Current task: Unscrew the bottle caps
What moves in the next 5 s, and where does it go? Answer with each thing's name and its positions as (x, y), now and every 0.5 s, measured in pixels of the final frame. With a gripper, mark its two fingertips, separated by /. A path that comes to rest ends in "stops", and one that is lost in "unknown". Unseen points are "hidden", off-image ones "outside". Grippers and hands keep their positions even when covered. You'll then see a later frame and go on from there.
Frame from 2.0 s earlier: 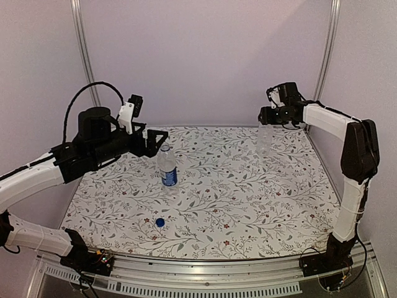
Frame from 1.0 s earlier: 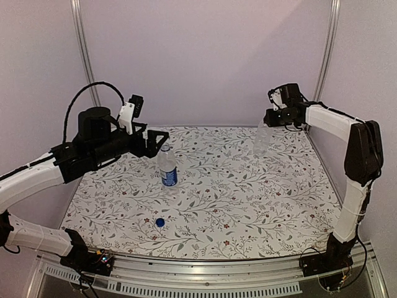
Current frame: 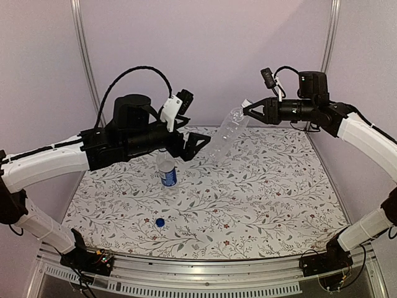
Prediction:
clear plastic bottle with white cap: (227, 133) (219, 137) (217, 139) (217, 138) (215, 145) (212, 152) (211, 152) (211, 152) (212, 159) (213, 170) (211, 169)
robot's left gripper: (188, 122)/(209, 139) (207, 135)/(224, 155) (212, 137)/(225, 153) (215, 139)/(226, 153) (217, 143)/(225, 153) (213, 155)/(221, 163) (215, 152)/(220, 161) (215, 153)/(220, 162) (216, 157)/(221, 166) (221, 175)/(220, 186) (215, 167)/(217, 177)
robot's right gripper: (244, 111)/(247, 110) (235, 116)/(236, 115) (234, 119)/(235, 118) (234, 119)/(235, 117) (233, 120)/(236, 116) (225, 115)/(229, 110) (213, 120)/(217, 115) (213, 120)/(215, 116) (213, 125)/(214, 121) (217, 147)/(213, 140) (215, 143)/(209, 127)

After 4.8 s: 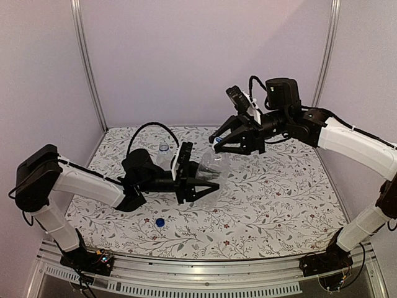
clear plastic bottle with white cap: (212, 175) (210, 159) (209, 152) (208, 152) (208, 152) (207, 155) (210, 168) (207, 165) (204, 157) (202, 155) (201, 155)
robot's left gripper: (219, 176)/(218, 187) (211, 157)/(217, 165) (210, 153)/(219, 160) (208, 152)/(217, 160) (207, 151)/(216, 158) (207, 154)/(216, 161) (213, 168)/(216, 179) (209, 163)/(214, 173) (205, 157)/(213, 165) (203, 156)/(211, 164) (202, 155)/(210, 162)
robot's right gripper: (216, 148)/(211, 141) (212, 114)/(216, 105) (203, 111)/(214, 107) (204, 116)/(213, 112) (205, 119)/(211, 116) (205, 122)/(208, 120) (209, 141)/(206, 135) (210, 134)/(208, 120) (203, 118)/(211, 111) (202, 122)/(209, 116) (202, 124)/(206, 121)

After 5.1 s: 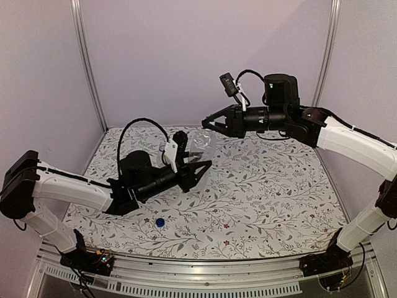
clear plastic bottle with white cap: (201, 155) (200, 156) (206, 170) (207, 167) (207, 154) (205, 150) (205, 151) (205, 156) (208, 168) (208, 173) (206, 161)
robot's left gripper: (202, 155)/(210, 162) (202, 158)/(210, 166) (213, 172)/(214, 183) (213, 171)/(214, 181) (208, 157)/(215, 164) (206, 150)/(215, 157) (205, 151)/(214, 158) (206, 155)/(215, 163) (213, 170)/(216, 181) (214, 174)/(215, 186) (208, 161)/(213, 171)
robot's right gripper: (203, 124)/(205, 122) (203, 127)/(205, 124) (211, 140)/(206, 135) (214, 141)/(204, 126) (211, 109)/(220, 101) (201, 116)/(214, 112) (204, 116)/(209, 114) (203, 122)/(207, 118) (211, 141)/(207, 134) (215, 150)/(202, 132) (214, 120)/(217, 108)

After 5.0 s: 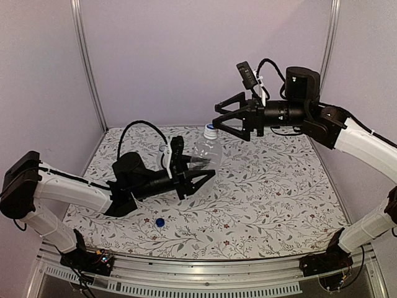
clear plastic bottle with white cap: (206, 161) (204, 156) (202, 154) (202, 156) (205, 166) (207, 175) (207, 167) (207, 159) (206, 156) (203, 154) (202, 154)
robot's left gripper: (209, 161)/(214, 171) (207, 155)/(214, 163) (204, 153)/(212, 161) (204, 154)/(211, 162) (212, 167)/(213, 179) (216, 180)/(214, 193) (214, 169)/(215, 180) (209, 160)/(214, 169) (207, 156)/(215, 165) (203, 154)/(213, 163) (202, 153)/(213, 163)
robot's right gripper: (214, 123)/(216, 109) (202, 114)/(215, 108) (198, 119)/(206, 116) (199, 121)/(203, 118) (205, 138)/(202, 131) (214, 152)/(203, 142) (219, 143)/(205, 120) (207, 108)/(217, 99) (199, 116)/(213, 109) (201, 120)/(211, 115) (202, 122)/(208, 119)

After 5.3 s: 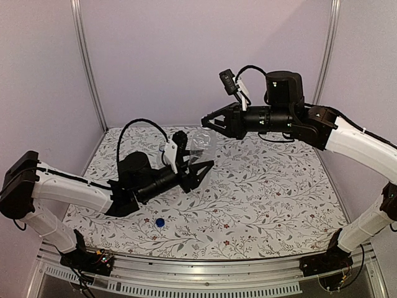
clear plastic bottle with white cap: (202, 155) (207, 166) (204, 166) (202, 163) (200, 160) (198, 158) (197, 158) (197, 158) (196, 157) (197, 162) (201, 171)
robot's left gripper: (202, 153)/(213, 163) (211, 164)/(216, 179) (211, 171)/(213, 185) (205, 161)/(211, 172) (201, 158)/(209, 168) (200, 157)/(208, 167) (198, 157)/(207, 166) (198, 156)/(207, 165) (197, 155)/(206, 164) (197, 158)/(206, 169) (206, 170)/(209, 184)
robot's right gripper: (202, 122)/(206, 119) (206, 138)/(205, 132) (216, 150)/(208, 138) (210, 138)/(210, 119) (201, 111)/(214, 102) (192, 121)/(204, 114) (193, 124)/(202, 118) (192, 126)/(199, 121) (193, 127)/(197, 123) (192, 132)/(195, 127) (207, 145)/(202, 137)

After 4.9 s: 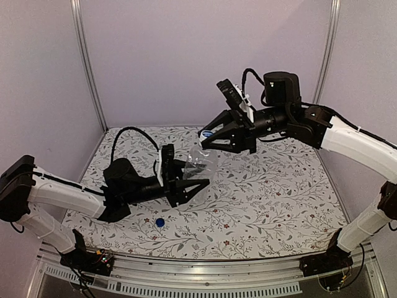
clear plastic bottle with white cap: (200, 169) (200, 168) (199, 161) (198, 158) (197, 156) (200, 162) (204, 168) (205, 172) (202, 166) (201, 161) (200, 159)
robot's left gripper: (205, 168)/(209, 182) (204, 167)/(208, 180) (200, 160)/(207, 170) (198, 157)/(206, 166) (197, 156)/(206, 166) (199, 158)/(207, 168) (210, 171)/(212, 185) (210, 174)/(212, 187) (207, 166)/(211, 178) (202, 161)/(210, 171) (200, 158)/(209, 167)
robot's right gripper: (203, 143)/(200, 136) (210, 147)/(202, 129) (208, 123)/(213, 110) (196, 116)/(209, 110) (196, 123)/(204, 119) (197, 125)/(201, 121) (208, 140)/(205, 133) (211, 145)/(204, 132) (215, 139)/(211, 119) (203, 115)/(214, 106) (194, 121)/(207, 115)

